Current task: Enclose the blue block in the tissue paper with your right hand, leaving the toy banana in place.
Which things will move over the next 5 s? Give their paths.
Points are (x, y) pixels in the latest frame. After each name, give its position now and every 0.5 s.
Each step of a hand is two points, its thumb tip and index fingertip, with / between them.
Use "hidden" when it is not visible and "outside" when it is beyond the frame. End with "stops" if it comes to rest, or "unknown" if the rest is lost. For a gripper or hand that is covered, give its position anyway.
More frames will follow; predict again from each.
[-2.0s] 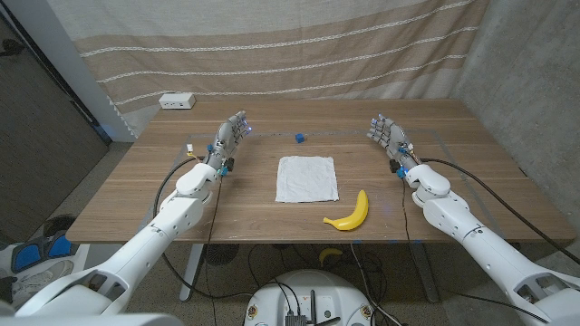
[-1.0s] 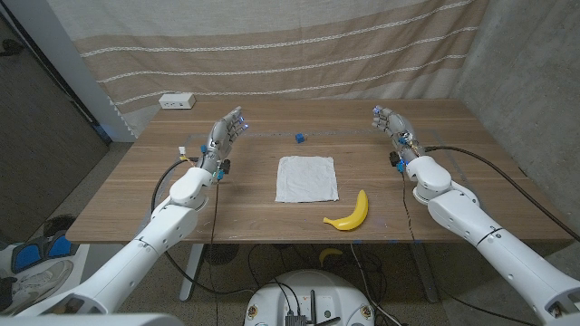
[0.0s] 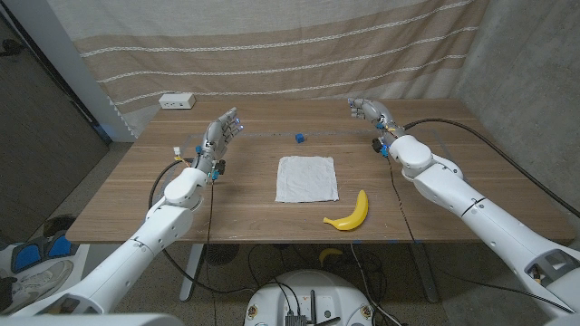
right robot hand: (357, 106)/(349, 100) (346, 105)/(337, 100) (337, 107)/(328, 101) (330, 108)/(320, 103) (324, 110)/(315, 106) (320, 113)/(312, 110) (315, 115)/(307, 114) (309, 119)/(302, 119) (305, 125)/(301, 123) (303, 131)/(300, 127) (302, 136)/(299, 131)

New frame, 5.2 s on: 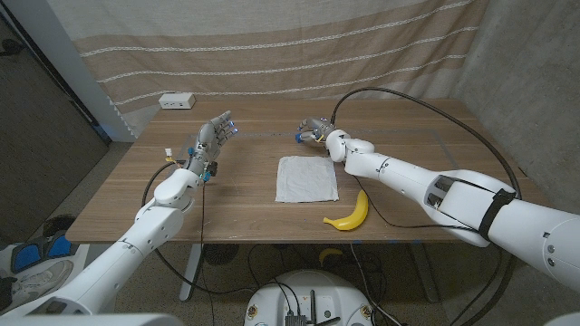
blue block: (299, 138) (299, 138) (299, 138) (299, 138) (299, 139) (299, 140) (299, 143) (300, 148) (300, 152) (301, 158) (303, 164)
left robot hand: (226, 115)/(230, 111) (227, 115)/(231, 111) (227, 114)/(231, 111) (228, 114)/(233, 110) (230, 114)/(236, 110) (232, 114)/(240, 109) (232, 113)/(241, 108) (231, 112)/(240, 106) (230, 110)/(239, 104) stops
right robot hand: (302, 138)/(298, 132) (302, 139)/(299, 134) (302, 140)/(300, 135) (302, 141)/(300, 135) (302, 142)/(299, 136) (302, 143)/(299, 136) (302, 146)/(300, 139) (303, 151)/(301, 143) (303, 156)/(301, 148) (305, 161)/(303, 153) (307, 168)/(305, 159)

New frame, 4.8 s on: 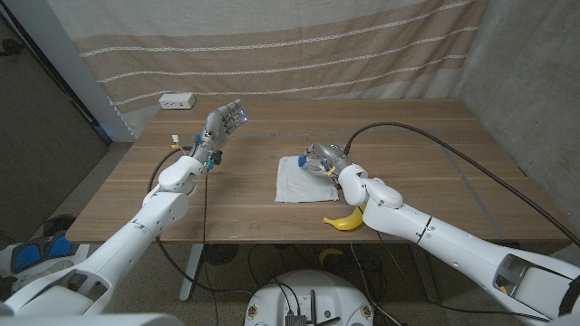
blue block: (303, 161) (304, 168) (304, 172) (307, 173) stops
right robot hand: (306, 165)/(304, 157) (307, 172)/(305, 163) (306, 175)/(305, 167) (306, 177)/(307, 167) (311, 168)/(314, 159) (320, 163)/(326, 155) (328, 164)/(335, 157) (330, 166)/(338, 160) stops

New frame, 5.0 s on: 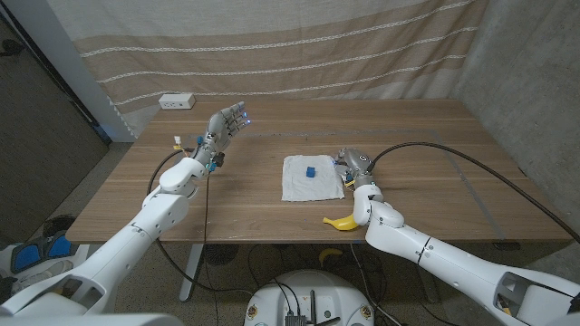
white tissue paper: (311, 178) (308, 180) (304, 180) (309, 173) (309, 172) (305, 173) (301, 173) stops
right robot hand: (334, 167)/(336, 161) (329, 167)/(331, 161) (320, 159)/(324, 156) (321, 149)/(325, 145) (317, 149)/(322, 145) (308, 147)/(314, 144) (301, 147)/(306, 143) (295, 148)/(300, 144) (291, 153)/(297, 148) stops

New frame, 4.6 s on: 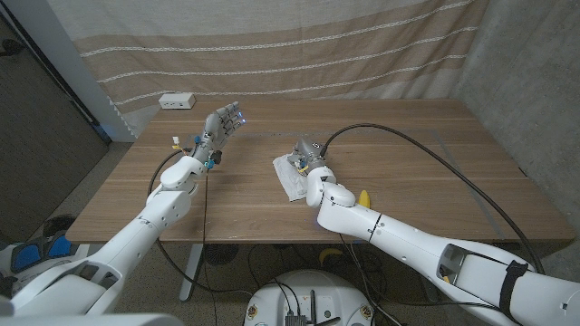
left robot hand: (228, 110)/(237, 102) (232, 110)/(242, 104) (235, 110)/(247, 105) (238, 110)/(252, 106) (240, 111)/(255, 107) (241, 112)/(256, 108) (241, 112)/(256, 109) (239, 112)/(254, 108) (237, 111)/(252, 107) (234, 111)/(249, 106) (232, 112)/(246, 108)
right robot hand: (288, 158)/(295, 151) (290, 156)/(296, 150) (292, 154)/(297, 148) (294, 151)/(298, 147) (300, 162)/(303, 154) (307, 173)/(307, 161) (312, 181)/(311, 166) (314, 187)/(312, 168) (315, 191)/(312, 170) (315, 194)/(310, 171) (313, 193)/(306, 174)

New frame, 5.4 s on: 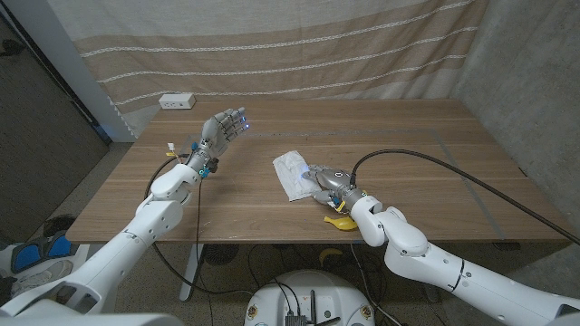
white tissue paper: (296, 176) (294, 174) (288, 180) (288, 183) (285, 178) (286, 176) (286, 173) (285, 170) (285, 165) (285, 160) (285, 157)
left robot hand: (229, 112)/(244, 109) (225, 113)/(238, 109) (224, 113)/(237, 108) (223, 113)/(235, 108) (221, 115)/(234, 110) (220, 116)/(231, 111) (219, 117)/(230, 111) (219, 117)/(230, 111) (219, 118)/(230, 112) (225, 120)/(237, 117) (241, 131)/(252, 128)
right robot hand: (312, 193)/(303, 176) (307, 194)/(302, 184) (305, 191)/(302, 187) (305, 189)/(304, 184) (302, 180)/(304, 175) (299, 175)/(301, 169) (297, 168)/(297, 162) (295, 161)/(294, 156) (295, 156)/(293, 152) (294, 152)/(292, 149) (294, 150)/(292, 147)

